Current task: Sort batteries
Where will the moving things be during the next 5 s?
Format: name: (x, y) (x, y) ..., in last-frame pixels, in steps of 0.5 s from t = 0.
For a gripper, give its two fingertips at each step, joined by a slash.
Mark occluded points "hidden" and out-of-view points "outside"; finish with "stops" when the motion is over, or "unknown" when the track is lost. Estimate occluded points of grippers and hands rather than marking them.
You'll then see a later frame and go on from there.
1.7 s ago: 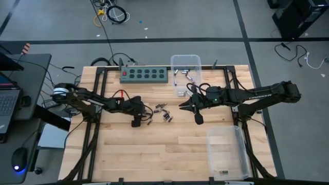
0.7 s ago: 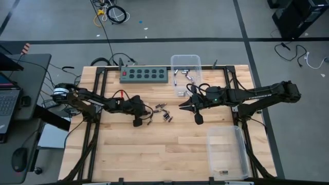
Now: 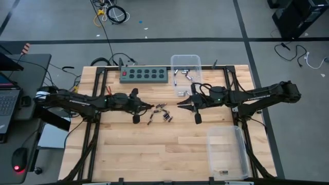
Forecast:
black and copper battery: (153, 106) (158, 105) (162, 105) (164, 103) (164, 103) (166, 101) (174, 102) (205, 121) (224, 136) (224, 150) (217, 165)
robot's left gripper: (151, 106)/(151, 107) (157, 101)/(157, 102) (161, 104)/(161, 105) (163, 102)/(163, 103) (165, 102)/(165, 103) (165, 98)/(166, 104) (166, 98)/(167, 107) (164, 96)/(166, 104) (163, 94)/(165, 102) (163, 93)/(165, 102) (161, 99)/(163, 107)
robot's right gripper: (178, 106)/(177, 105) (169, 105)/(169, 103) (164, 106)/(164, 100) (162, 106)/(163, 100) (162, 105)/(162, 101) (162, 103)/(162, 101) (172, 100)/(172, 98) (205, 120)/(204, 119) (222, 138)/(222, 138) (223, 145)/(225, 143) (216, 141)/(217, 140)

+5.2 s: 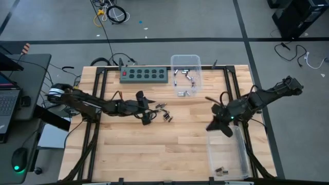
black and copper battery: (151, 116) (151, 116) (151, 116) (151, 116) (151, 116) (150, 116) (154, 113) (158, 109) (161, 106) stops
robot's left gripper: (156, 102)/(158, 110) (148, 108)/(150, 116) (149, 110)/(151, 117) (150, 111)/(152, 118) (148, 112)/(151, 118) (148, 115)/(149, 118) (150, 115)/(150, 115) (155, 111)/(155, 111) (159, 106)/(159, 106) (162, 106)/(162, 106) (162, 107)/(162, 107)
robot's right gripper: (207, 130)/(207, 130) (192, 98)/(192, 98) (184, 92)/(184, 92) (182, 92)/(182, 92) (182, 92)/(182, 92) (182, 92)/(182, 92) (182, 93)/(182, 93) (176, 98)/(176, 98) (166, 106)/(166, 104) (163, 110)/(163, 104) (163, 108)/(163, 103)

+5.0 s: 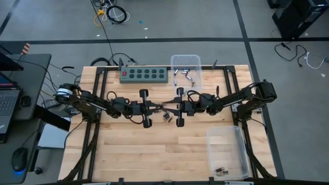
black and copper battery: (162, 106) (163, 105) (173, 110) (198, 123) (217, 134) (216, 136) (216, 139) (218, 139) (218, 140) (217, 140) (216, 141)
robot's left gripper: (162, 107)/(162, 107) (163, 105)/(163, 108) (161, 98)/(163, 104) (157, 95)/(159, 101) (156, 94)/(159, 100) (156, 94)/(159, 100) (156, 101)/(158, 107) (147, 118)/(148, 124) (147, 118)/(149, 123) (148, 119)/(149, 124) (148, 121)/(148, 122)
robot's right gripper: (163, 108)/(163, 103) (162, 106)/(162, 105) (169, 103)/(169, 102) (204, 120)/(204, 120) (216, 135)/(216, 135) (217, 139)/(217, 138) (209, 138)/(208, 137) (193, 114)/(193, 113) (185, 113)/(185, 113) (183, 109)/(183, 109) (183, 109)/(183, 109)

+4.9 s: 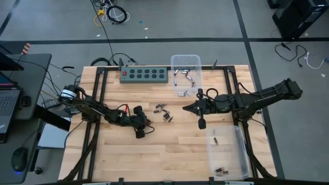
black and copper battery: (149, 122) (151, 116) (153, 112) (156, 109) (160, 107) (160, 106) (161, 106) (162, 104) (187, 116) (216, 136) hidden
robot's left gripper: (148, 120)/(148, 123) (148, 119)/(148, 119) (158, 110)/(158, 111) (157, 109)/(157, 110) (161, 107)/(161, 107) (161, 105)/(161, 106) (161, 105)/(161, 107) (162, 99)/(163, 104) (161, 96)/(163, 101) (160, 94)/(162, 99) (159, 92)/(162, 97)
robot's right gripper: (183, 109)/(183, 109) (183, 108)/(183, 108) (173, 109)/(173, 109) (164, 113)/(164, 109) (159, 109)/(160, 103) (159, 110)/(160, 105) (159, 107)/(159, 106) (160, 105)/(161, 104) (187, 117)/(187, 116) (213, 135)/(212, 135) (229, 145)/(229, 145)

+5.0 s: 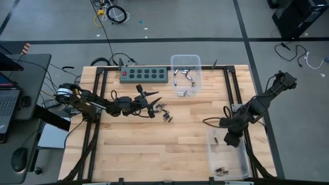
black and copper battery: hidden (221, 154) (220, 159) (220, 164) stops
robot's left gripper: (159, 92)/(162, 97) (159, 92)/(162, 97) (158, 103)/(159, 108) (156, 110)/(157, 114) (156, 109)/(156, 113) (156, 112)/(156, 114) (156, 113)/(156, 115) (158, 112)/(158, 114) (160, 105)/(161, 107) (158, 106)/(158, 108) (162, 107)/(162, 109)
robot's right gripper: (229, 145)/(229, 145) (229, 149)/(231, 147) (213, 142)/(212, 140) (204, 134)/(203, 131) (203, 133)/(201, 130) (200, 129)/(199, 125) (200, 128)/(198, 125) (190, 105)/(191, 102) (176, 113)/(176, 110) (163, 111)/(164, 106) (157, 111)/(158, 104)

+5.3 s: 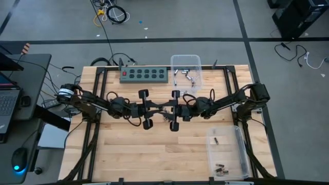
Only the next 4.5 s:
black and copper battery: (161, 108) (161, 108) (160, 104) (166, 101) (192, 113) (210, 123) hidden (209, 140) stops
robot's left gripper: (162, 107)/(162, 109) (162, 107)/(163, 110) (162, 96)/(164, 105) (162, 95)/(165, 104) (163, 96)/(165, 105) (162, 94)/(165, 103) (161, 94)/(165, 102) (162, 97)/(164, 105) (157, 101)/(159, 109) (157, 101)/(159, 109)
robot's right gripper: (157, 112)/(158, 106) (158, 110)/(158, 108) (158, 107)/(158, 105) (166, 101)/(166, 99) (188, 111)/(188, 110) (213, 132)/(213, 131) (221, 139)/(222, 137) (215, 141)/(215, 139) (200, 129)/(199, 126) (195, 120)/(195, 118)

